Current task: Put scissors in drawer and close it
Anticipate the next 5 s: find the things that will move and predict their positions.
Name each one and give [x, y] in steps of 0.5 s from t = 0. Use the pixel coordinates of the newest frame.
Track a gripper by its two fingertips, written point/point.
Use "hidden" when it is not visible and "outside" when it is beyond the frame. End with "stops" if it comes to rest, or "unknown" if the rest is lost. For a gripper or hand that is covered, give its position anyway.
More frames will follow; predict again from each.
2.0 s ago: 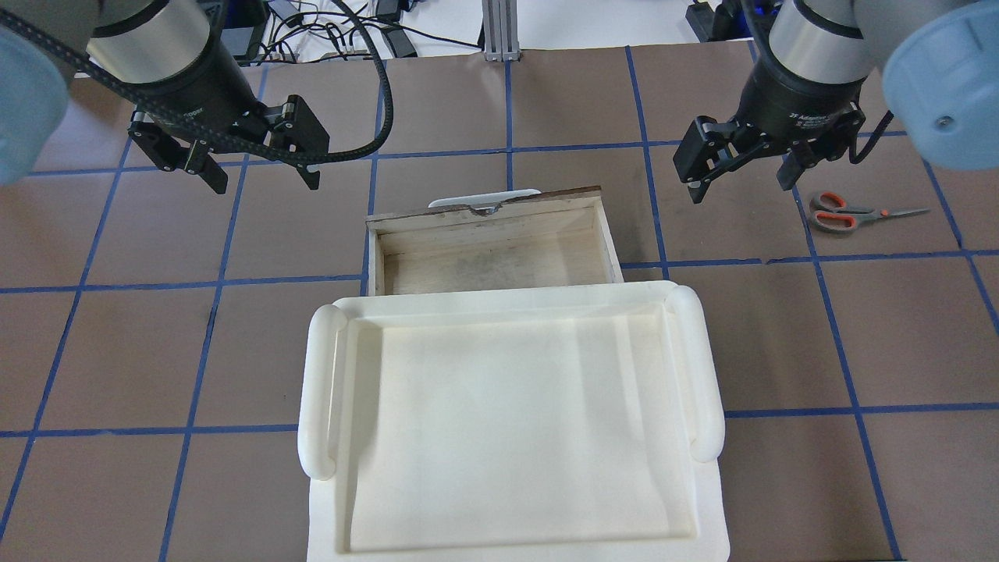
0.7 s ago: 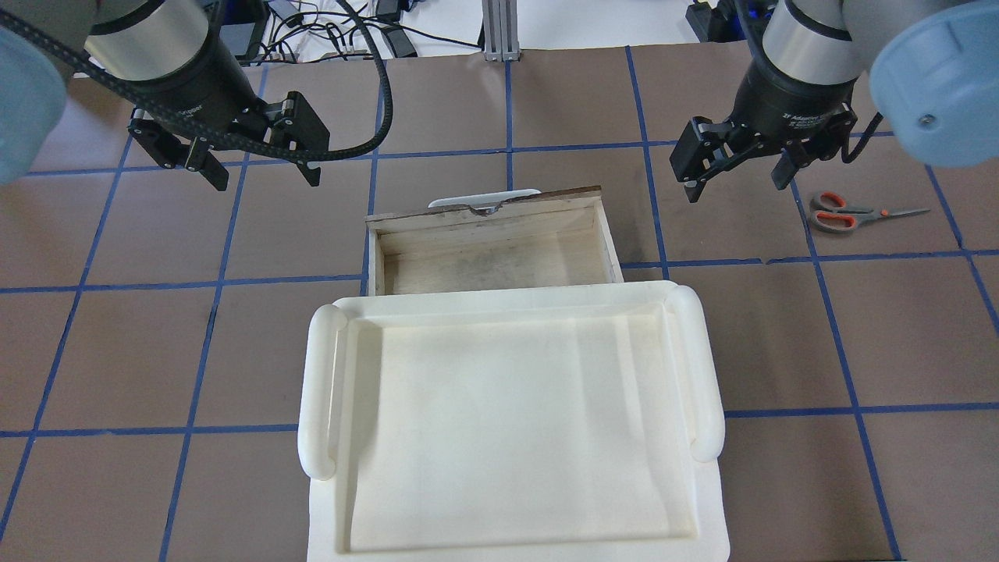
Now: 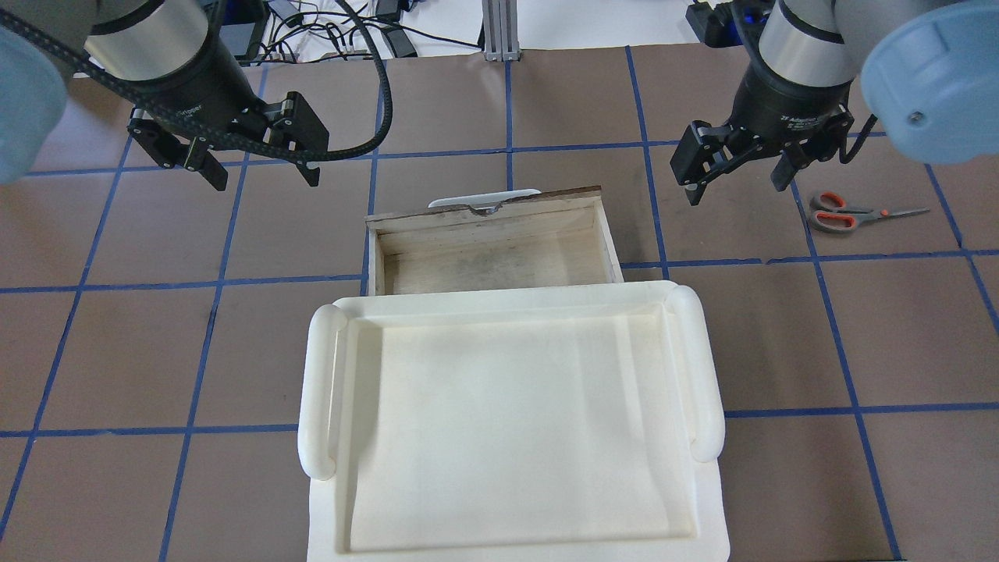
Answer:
robot's right gripper: [694, 198]/[773, 185] [697, 198]/[774, 180] [752, 179]/[815, 146] [846, 182]/[885, 139] [907, 183]/[913, 131] [894, 195]/[883, 145] [883, 195]/[861, 148] [881, 202]/[857, 157] [883, 216]/[859, 172] [879, 223]/[856, 180] [874, 220]/[858, 192]

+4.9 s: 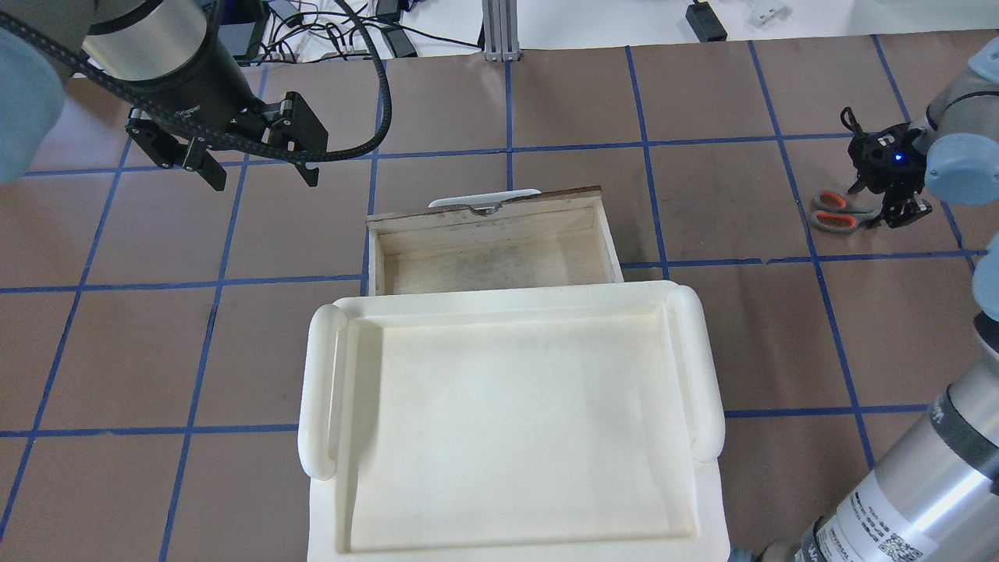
orange and grey scissors: [857, 212] [856, 206] [859, 190] [790, 171] [710, 162] [597, 191] [534, 222] [495, 238] [473, 263] [475, 272] [477, 273]
robot's right gripper: [875, 221]/[857, 188] [872, 211]/[863, 197] [881, 192]/[872, 177] [840, 167]/[831, 151] [742, 168]/[734, 150] [623, 203]/[620, 184] [549, 241]/[549, 221] [508, 258]/[508, 238] [493, 277]/[493, 258] [491, 282]/[493, 262] [485, 283]/[497, 229]

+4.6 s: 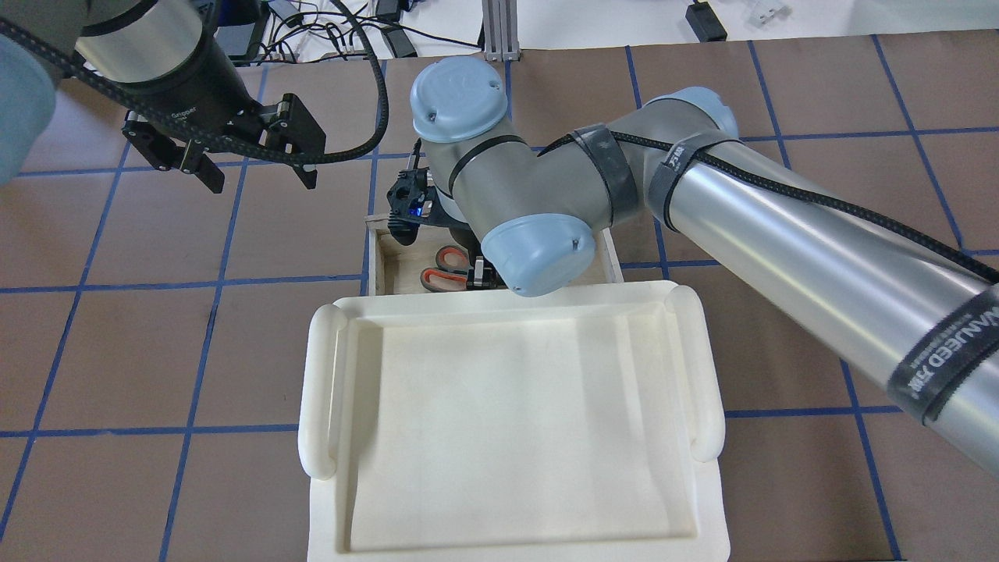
wooden drawer with white handle: [493, 254] [493, 254] [493, 254] [493, 254] [493, 254] [493, 254] [493, 254] [493, 254] [494, 258] [496, 266] [498, 274]
robot's left gripper: [225, 185]/[310, 180] [232, 179]/[315, 171] [287, 166]/[361, 151] [369, 164]/[432, 148] [424, 145]/[483, 132] [456, 159]/[512, 150] [461, 182]/[513, 174] [465, 209]/[517, 204] [472, 221]/[525, 213] [476, 224]/[529, 214] [471, 232]/[526, 222]
robot's right gripper: [490, 283]/[493, 260] [487, 274]/[503, 215] [494, 219]/[547, 173] [554, 169]/[625, 145] [660, 144]/[739, 132] [681, 176]/[761, 166] [670, 176]/[750, 173] [668, 183]/[748, 180] [668, 188]/[748, 185] [690, 203]/[773, 196] [693, 201]/[776, 194]

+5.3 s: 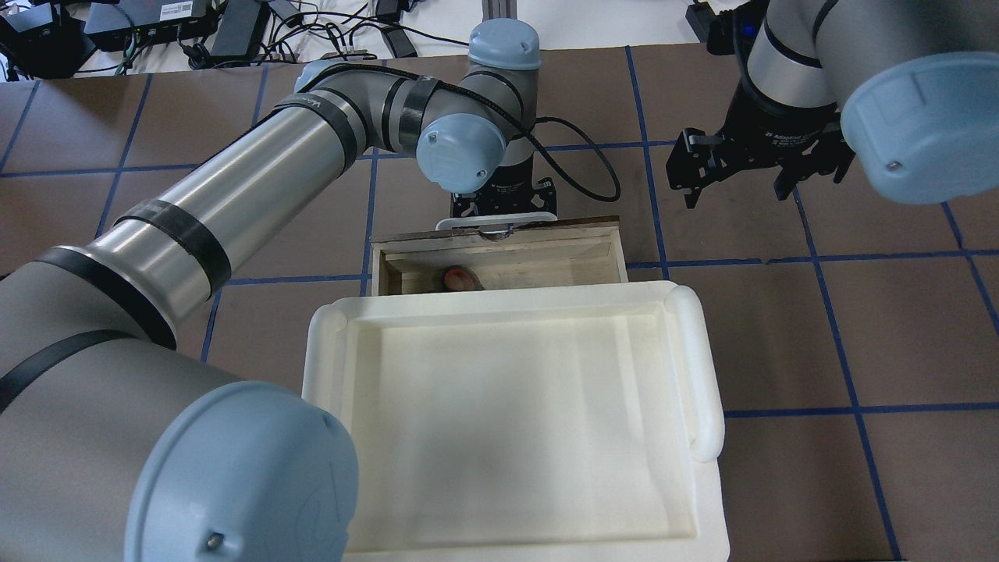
wooden drawer with white handle: [499, 279] [501, 295] [501, 325] [504, 347] hidden hidden hidden hidden hidden hidden hidden
robot's left gripper: [474, 242]/[529, 234] [477, 262]/[533, 257] [474, 284]/[532, 281] [476, 305]/[536, 303] [469, 322]/[530, 321] [471, 300]/[533, 297] [445, 214]/[513, 205] [405, 196]/[481, 183] [356, 213]/[436, 198] [241, 192]/[326, 179] [234, 160]/[316, 148]

